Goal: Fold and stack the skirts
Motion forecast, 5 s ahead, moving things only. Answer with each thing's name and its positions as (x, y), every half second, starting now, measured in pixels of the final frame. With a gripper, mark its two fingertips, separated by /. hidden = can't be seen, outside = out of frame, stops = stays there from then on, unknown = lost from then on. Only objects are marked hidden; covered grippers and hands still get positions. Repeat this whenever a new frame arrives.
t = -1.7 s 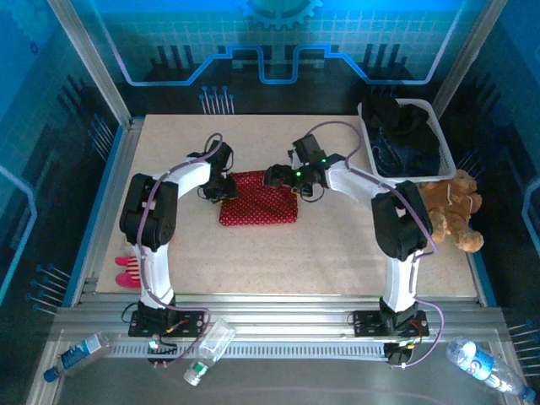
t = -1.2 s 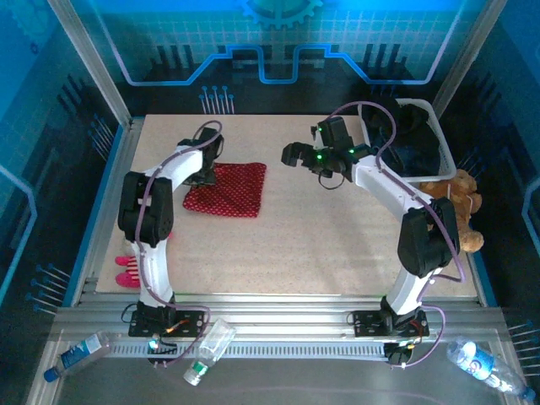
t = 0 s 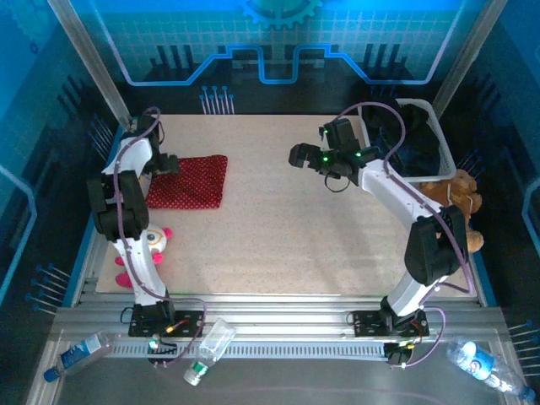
black skirt: (397, 121) (397, 121) (397, 121) (397, 121) (397, 120) (395, 120) (368, 136) (325, 162) (292, 186) (294, 200) (294, 200)
robot's left gripper: (143, 177)/(171, 173) (172, 172)/(193, 156) (188, 180)/(207, 164) (182, 171)/(200, 153) (170, 178)/(187, 158) (169, 179)/(186, 158) (181, 167)/(197, 149) (198, 158)/(218, 147) (199, 160)/(219, 150) (211, 186)/(230, 168) (223, 231)/(238, 216)
robot's right gripper: (294, 158)/(320, 166) (313, 154)/(342, 159) (343, 152)/(372, 160) (392, 141)/(420, 150) (384, 116)/(411, 120) (390, 120)/(392, 120) (377, 80)/(379, 79) (326, 90)/(327, 89) (313, 186)/(317, 181) (338, 175)/(363, 176) (342, 200)/(362, 219)

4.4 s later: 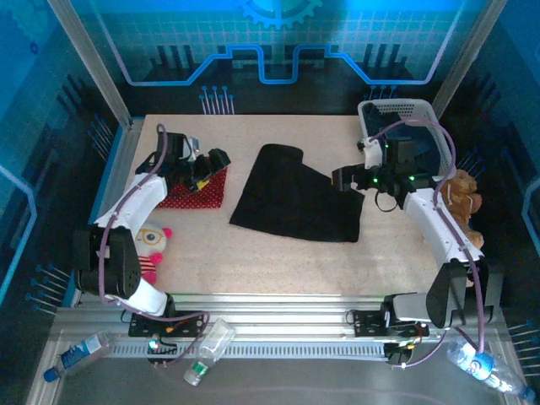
black skirt: (294, 200) (294, 200) (294, 200) (295, 199) (297, 198) (297, 198) (301, 194) (303, 179) (300, 136) (303, 120) (299, 192)
robot's left gripper: (209, 180)/(228, 164) (221, 231)/(237, 214) (230, 231)/(241, 219) (237, 215)/(238, 214) (237, 213)/(237, 212) (237, 213)/(237, 212) (235, 209)/(235, 209) (230, 121)/(230, 121) (230, 70)/(230, 70) (225, 99)/(225, 99) (207, 231)/(230, 215)
robot's right gripper: (334, 175)/(359, 170) (343, 200)/(363, 218) (341, 208)/(358, 229) (342, 224)/(356, 242) (348, 236)/(354, 245) (348, 237)/(353, 244) (353, 231)/(354, 232) (383, 162)/(383, 162) (372, 100)/(373, 100) (368, 115)/(368, 115) (342, 222)/(361, 233)

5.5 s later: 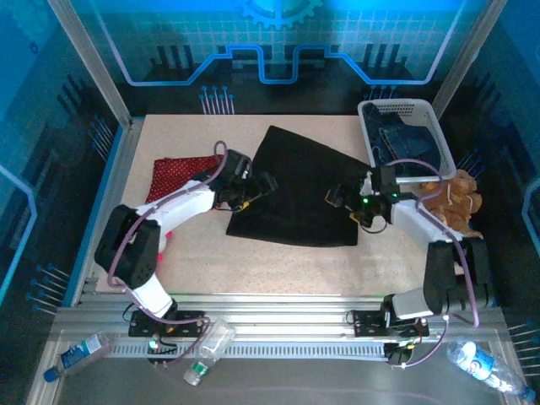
black skirt: (299, 192) (299, 192) (289, 184) stops
robot's left gripper: (248, 202)/(271, 188) (240, 232)/(263, 217) (238, 234)/(260, 218) (219, 238)/(240, 218) (226, 242)/(235, 231) (227, 243)/(233, 236) (232, 224)/(233, 223) (231, 223)/(231, 223) stops
robot's right gripper: (329, 199)/(350, 215) (314, 189)/(336, 202) (304, 173)/(325, 186) (320, 175)/(345, 187) (336, 189)/(363, 202) (338, 189)/(364, 202) (348, 213)/(368, 230) (345, 217)/(354, 229) (345, 221)/(352, 229) (345, 217)/(351, 225) (348, 218)/(349, 218)

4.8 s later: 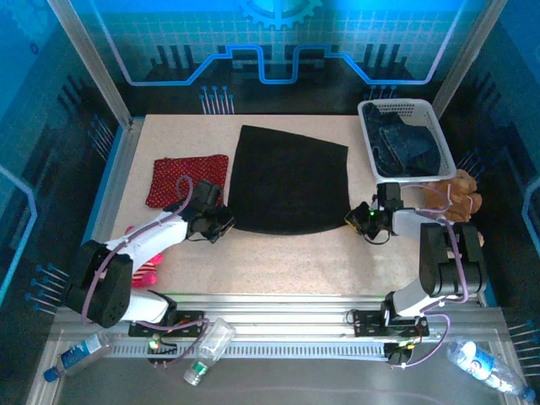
black skirt: (289, 183) (284, 186) (286, 179) (284, 172) (285, 170) (287, 169) (287, 170) (286, 178) (285, 191) stops
robot's left gripper: (230, 225)/(231, 225) (218, 225)/(218, 224) (223, 168)/(223, 167) (230, 135)/(230, 135) (236, 134)/(236, 134) (225, 139)/(246, 123) (249, 166)/(268, 149) (239, 202)/(258, 184) (253, 164)/(272, 147) (248, 170)/(265, 152) (248, 169)/(267, 152)
robot's right gripper: (347, 220)/(350, 223) (347, 218)/(348, 219) (352, 180)/(352, 180) (350, 164)/(350, 164) (346, 160)/(346, 160) (338, 145)/(350, 159) (318, 145)/(336, 161) (312, 183)/(332, 197) (304, 168)/(324, 183) (307, 166)/(328, 180) (322, 170)/(345, 185)

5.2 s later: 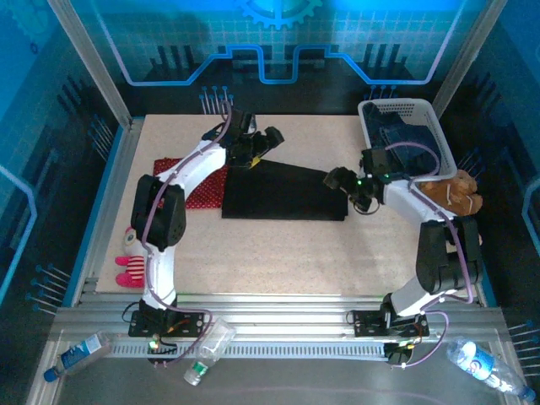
black skirt: (285, 192) (285, 192) (285, 192) (285, 191) (287, 189) (290, 188) (273, 191) (273, 191) (273, 191) (273, 193) (274, 200)
robot's left gripper: (259, 160)/(279, 144) (285, 191)/(289, 189) (289, 214)/(290, 214) (289, 214)/(290, 214) (296, 211)/(297, 211) (244, 192)/(252, 187) (243, 205)/(245, 204) (244, 204)/(244, 204) (223, 193)/(230, 189) (254, 204)/(259, 200) (260, 187)/(266, 184)
robot's right gripper: (329, 183)/(349, 200) (329, 206)/(341, 225) (329, 202)/(340, 221) (331, 204)/(339, 220) (342, 201)/(342, 202) (339, 178)/(340, 178) (268, 181)/(268, 180) (257, 206)/(257, 205) (260, 193)/(268, 185) (282, 181)/(283, 181) (285, 216)/(291, 218)

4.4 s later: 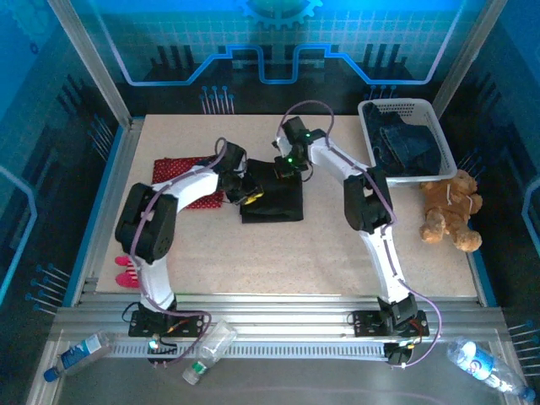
black skirt: (273, 192) (274, 199) (275, 206) (276, 208) (277, 206) (278, 203) (272, 199) (268, 196) (266, 196) (264, 195) (269, 197)
robot's left gripper: (254, 198)/(259, 195) (261, 187)/(266, 185) (241, 186)/(254, 178) (243, 205)/(257, 198) (250, 206)/(250, 206) (247, 207)/(252, 203) (233, 191)/(253, 179) (255, 189)/(272, 177) (242, 194)/(261, 181) (230, 192)/(251, 176) (230, 214)/(247, 201)
robot's right gripper: (279, 175)/(280, 175) (287, 214)/(290, 216) (295, 190)/(305, 190) (289, 196)/(298, 194) (288, 184)/(288, 184) (291, 188)/(293, 188) (279, 173)/(279, 173) (275, 175)/(275, 175) (279, 173)/(285, 173) (277, 180)/(278, 180) (290, 205)/(291, 205)

